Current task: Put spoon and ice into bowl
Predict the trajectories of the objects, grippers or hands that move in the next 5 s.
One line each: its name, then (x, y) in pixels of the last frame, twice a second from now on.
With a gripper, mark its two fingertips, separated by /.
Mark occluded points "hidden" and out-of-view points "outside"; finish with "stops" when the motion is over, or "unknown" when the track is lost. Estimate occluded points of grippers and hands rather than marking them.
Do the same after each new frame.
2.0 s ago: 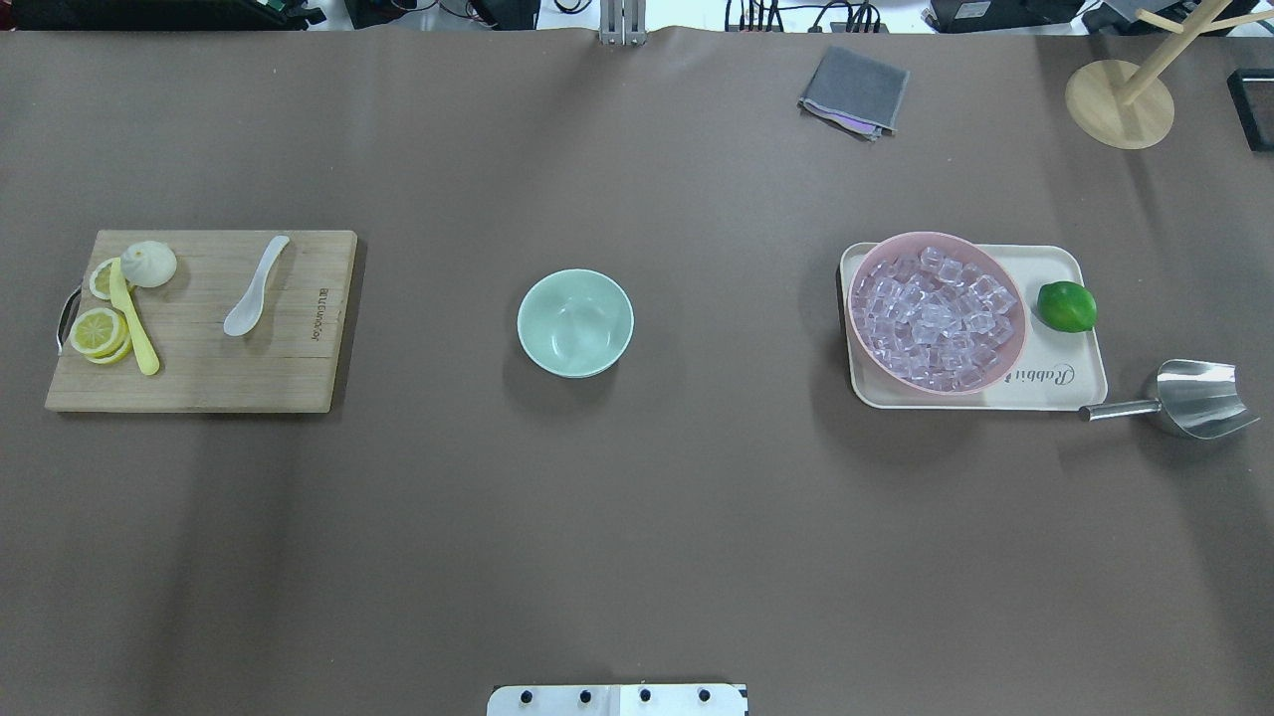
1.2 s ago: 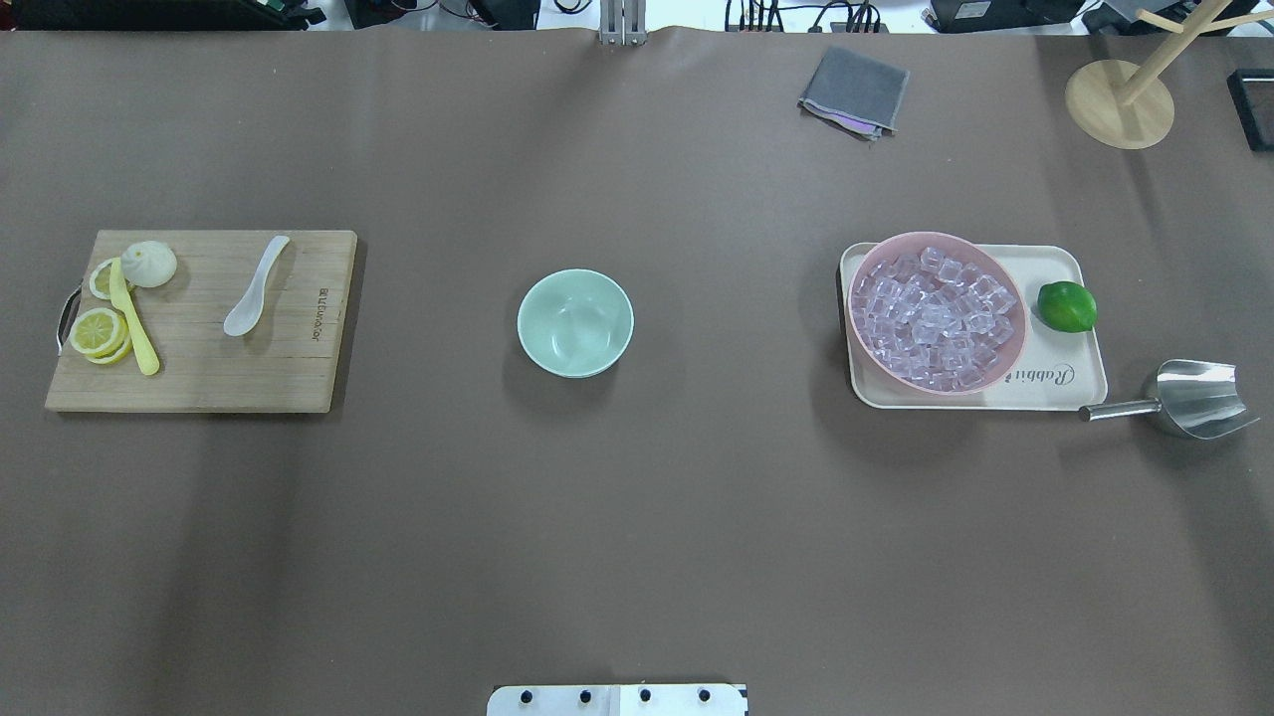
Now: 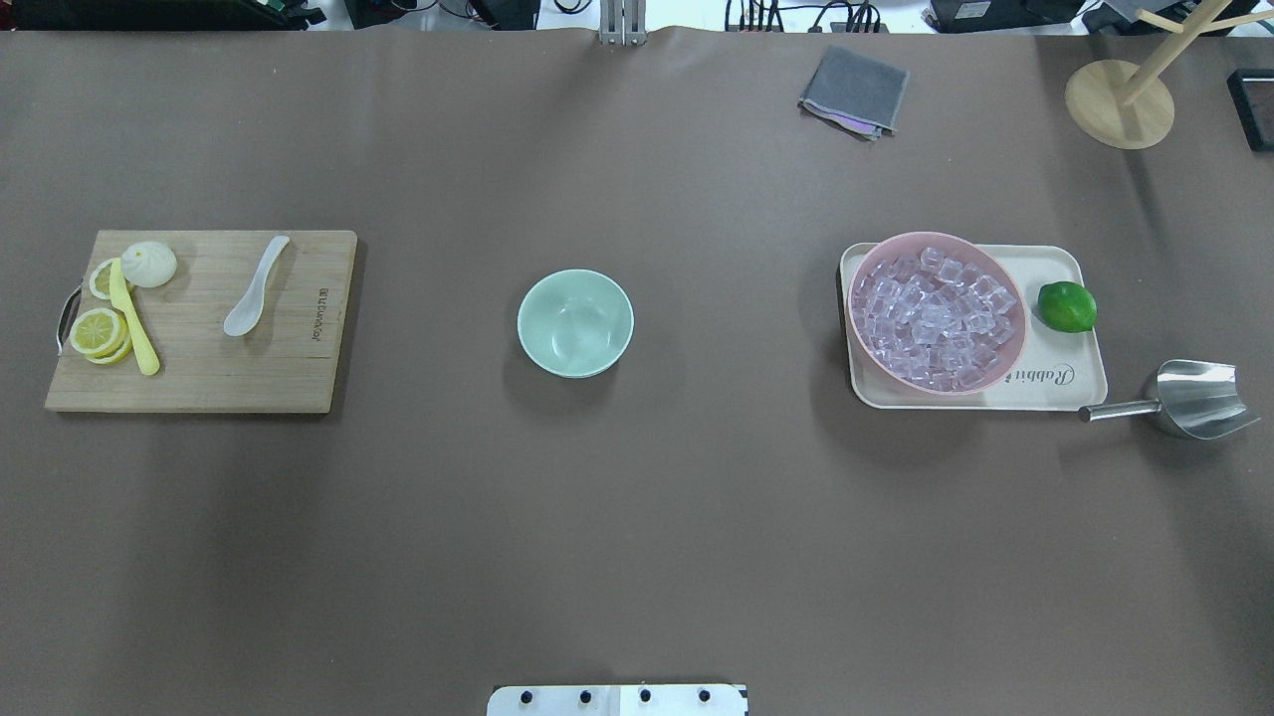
white ceramic spoon: (253, 290) (253, 290) (253, 290) (253, 290) (253, 290) (253, 291) (254, 290) (271, 280) (353, 255) (484, 285) (552, 319)
robot's left gripper: outside outside/(34, 212) (125, 220)/(192, 237) (197, 236)/(259, 253) (242, 254)/(287, 266) (251, 263)/(287, 273) (259, 267)/(282, 273) (280, 257)/(290, 259) (360, 231)/(372, 229) (484, 262)/(494, 256) (539, 299)/(549, 293)
robot's right gripper: outside (1245, 243)/outside (1146, 256)/(1230, 252) (1092, 276)/(1178, 272) (1087, 279)/(1173, 275) (1085, 281)/(1171, 276) (1083, 283)/(1169, 278) (1082, 283)/(1168, 278) (1074, 280)/(1160, 280) (1023, 273)/(1105, 288) (995, 279)/(1075, 296)

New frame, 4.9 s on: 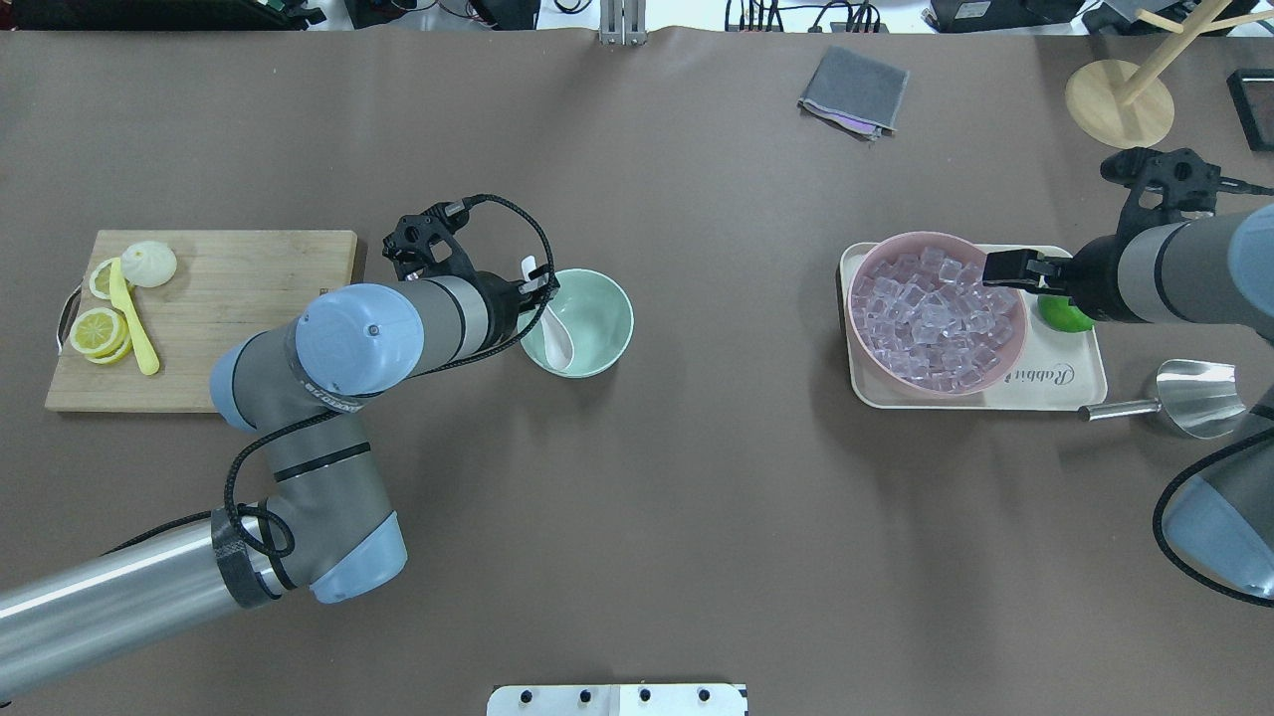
clear ice cube: (900, 312) (900, 312) (900, 312) (900, 312) (900, 312) (900, 312) (896, 309) (881, 298) (797, 274) hidden hidden
robot's left gripper: (535, 296)/(546, 290) (523, 302)/(562, 287) (333, 260)/(409, 258) (237, 239)/(313, 245) (232, 239)/(308, 245) (231, 239)/(307, 245) (231, 240)/(306, 246) (230, 240)/(306, 246) (120, 195)/(194, 216) outside/(10, 185) outside
robot's right gripper: (997, 278)/(1077, 296) (982, 282)/(1064, 298) (932, 297)/(1011, 308) (935, 312)/(978, 316) (925, 312)/(962, 315) (922, 311)/(962, 312) (925, 313)/(959, 313) (914, 300)/(937, 301) (840, 268)/(864, 269) (738, 279)/(761, 282) (641, 299)/(663, 303)

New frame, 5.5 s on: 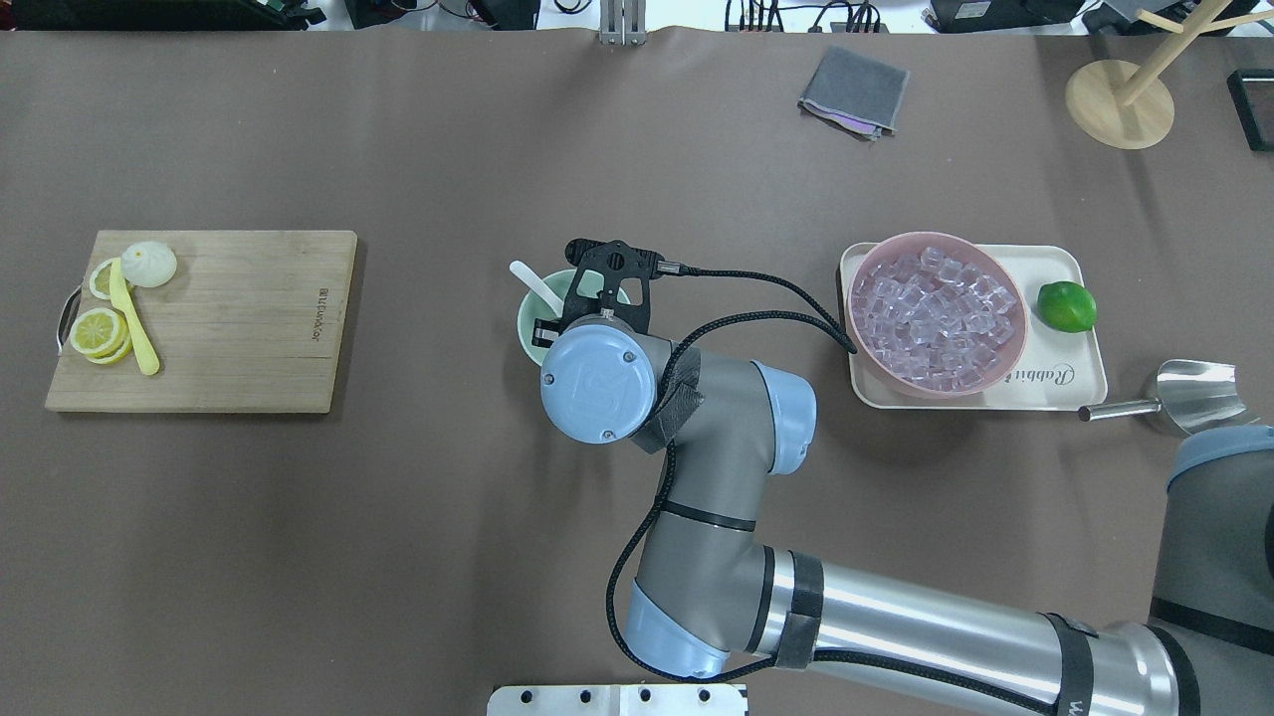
robot's right gripper: (593, 327)/(621, 332) (564, 298)/(635, 314) (634, 239)/(708, 254) (763, 209)/(841, 213) (948, 221)/(1037, 210) (1221, 283)/outside outside outside outside outside outside

